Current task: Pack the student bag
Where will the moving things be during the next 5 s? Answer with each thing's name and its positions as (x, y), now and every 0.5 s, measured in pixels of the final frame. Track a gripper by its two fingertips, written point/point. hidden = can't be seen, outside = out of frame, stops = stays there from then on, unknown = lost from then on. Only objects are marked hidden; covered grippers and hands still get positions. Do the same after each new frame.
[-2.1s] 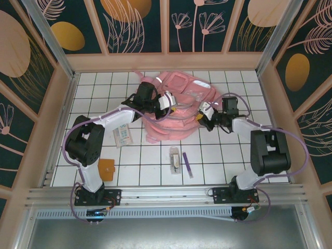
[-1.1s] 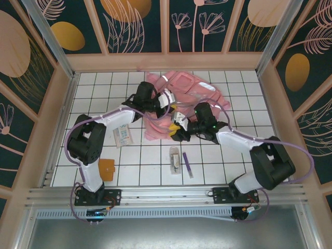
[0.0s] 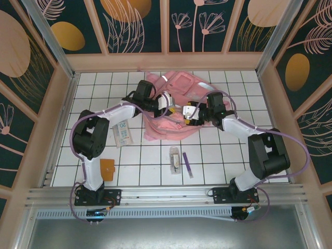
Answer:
robot's left gripper: (175, 110)/(175, 110) (174, 110)/(174, 110) (174, 108)/(174, 108) (170, 103)/(172, 110) (162, 117)/(167, 119) (165, 118)/(171, 119) (165, 120)/(165, 120) (158, 125)/(158, 125) (158, 124)/(160, 129) (162, 126)/(162, 131) (164, 126)/(166, 132)
robot's right gripper: (185, 120)/(186, 108) (185, 121)/(184, 108) (185, 126)/(184, 109) (183, 116)/(183, 113) (177, 117)/(178, 114) (173, 116)/(174, 113) (172, 117)/(173, 115) (178, 122)/(178, 119) stops

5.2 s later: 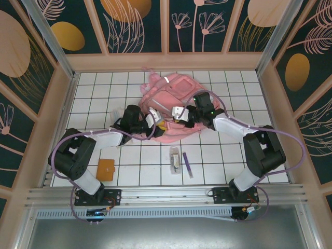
pink backpack: (177, 107) (177, 107) (177, 107) (177, 108) (177, 108) (176, 108) (177, 108) (177, 108) (180, 108) (186, 111) (188, 112)
robot's left gripper: (164, 123)/(166, 128) (161, 122)/(164, 126) (164, 123)/(165, 124) (161, 123)/(161, 123) (159, 124)/(161, 127) (162, 122)/(165, 127) (165, 125)/(167, 129) (167, 125)/(167, 125) (157, 120)/(157, 120) (163, 123)/(163, 124) (168, 125)/(168, 125)
robot's right gripper: (175, 119)/(175, 117) (174, 120)/(174, 118) (174, 120)/(174, 118) (175, 121)/(175, 119) (177, 121)/(177, 118) (177, 120)/(177, 118) (176, 121)/(176, 118) (175, 121)/(175, 119) (180, 120)/(180, 117) (178, 129)/(182, 110) (182, 107)/(198, 97)

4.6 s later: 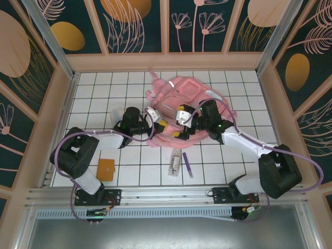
pink backpack: (188, 112) (188, 112) (188, 112) (188, 111) (189, 111) (192, 112) (195, 114) (194, 114) (188, 113) (185, 113) (186, 115)
robot's left gripper: (166, 124)/(166, 124) (168, 125)/(168, 125) (169, 123)/(169, 123) (167, 123)/(167, 123) (159, 117)/(159, 117) (164, 120)/(164, 120) (169, 123)/(169, 123) (168, 122)/(168, 122) (153, 109)/(153, 109) (151, 101)/(151, 101) (150, 98)/(153, 103)
robot's right gripper: (173, 132)/(177, 112) (187, 97)/(205, 88) (175, 122)/(184, 105) (173, 123)/(176, 115) (176, 119)/(176, 119) (181, 122)/(186, 110) (174, 124)/(179, 113) (175, 121)/(175, 121) (174, 118)/(174, 118) (176, 115)/(176, 115) (178, 119)/(178, 116)

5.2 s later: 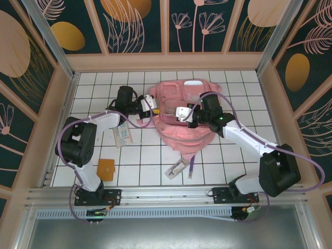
pink backpack: (186, 115) (186, 115) (186, 115) (181, 113) (177, 111) stops
clear plastic ruler set packet: (121, 128) (121, 128) (121, 128) (121, 128) (121, 128) (121, 128) (121, 128) (122, 128) (131, 127) (133, 129) (134, 129)
robot's left gripper: (157, 102)/(159, 110) (164, 101)/(164, 114) (162, 90)/(165, 109) (147, 77)/(157, 93) (113, 94)/(131, 91) (113, 120)/(127, 114) (114, 126)/(127, 120) (117, 125)/(125, 119) (129, 122)/(133, 116) (128, 123)/(133, 116) (121, 130)/(128, 123)
robot's right gripper: (177, 115)/(177, 115) (176, 110)/(176, 110) (173, 98)/(173, 98) (177, 81)/(177, 81) (163, 92)/(163, 92) (157, 107)/(157, 107) (150, 111)/(154, 104) (144, 92)/(148, 90) (136, 100)/(142, 99) (135, 122)/(140, 119) (136, 123)/(142, 119)

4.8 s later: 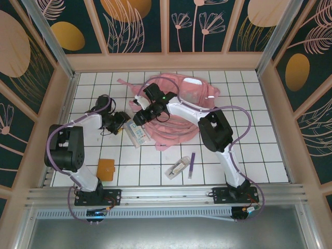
clear plastic ruler set packet: (134, 129) (134, 129) (132, 130) (131, 132) (143, 123) (172, 103) (201, 82) (217, 78) (206, 98) (185, 104) hidden
robot's left gripper: (121, 129)/(128, 121) (122, 130)/(123, 129) (121, 129)/(121, 129) (117, 136)/(118, 136) (121, 136)/(121, 135) (120, 120)/(125, 115) (159, 111)/(163, 121) (166, 112)/(168, 117) (170, 82)/(170, 82) (179, 85)/(180, 85) (175, 87)/(177, 87)
robot's right gripper: (135, 123)/(141, 119) (136, 123)/(141, 119) (129, 123)/(136, 118) (127, 129)/(134, 123) (131, 127)/(133, 126) (133, 117)/(133, 117) (202, 70)/(202, 70) (219, 76)/(219, 76) (219, 105)/(219, 105) (188, 103)/(188, 103) (188, 90)/(191, 96)

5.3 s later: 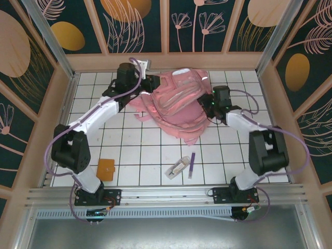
orange wallet: (105, 170) (105, 170) (106, 170) (108, 170) (116, 158) (125, 144) (133, 132) (140, 108) (152, 103) (212, 86) (229, 93)
robot's left gripper: (157, 78)/(160, 79) (125, 117)/(137, 114) (102, 161)/(117, 149) (103, 164)/(112, 154) (115, 137)/(123, 127) (116, 153)/(124, 146) (129, 137)/(130, 136) (136, 109)/(136, 109) (146, 110)/(149, 109) (172, 103)/(176, 110) (178, 109)/(181, 115)
robot's right gripper: (199, 100)/(204, 107) (208, 87)/(224, 88) (173, 84)/(192, 75) (165, 89)/(179, 77) (149, 119)/(152, 102) (139, 140)/(137, 125) (140, 135)/(141, 122) (150, 98)/(155, 98) (147, 104)/(147, 104) (211, 77)/(213, 78) (231, 88)/(232, 89)

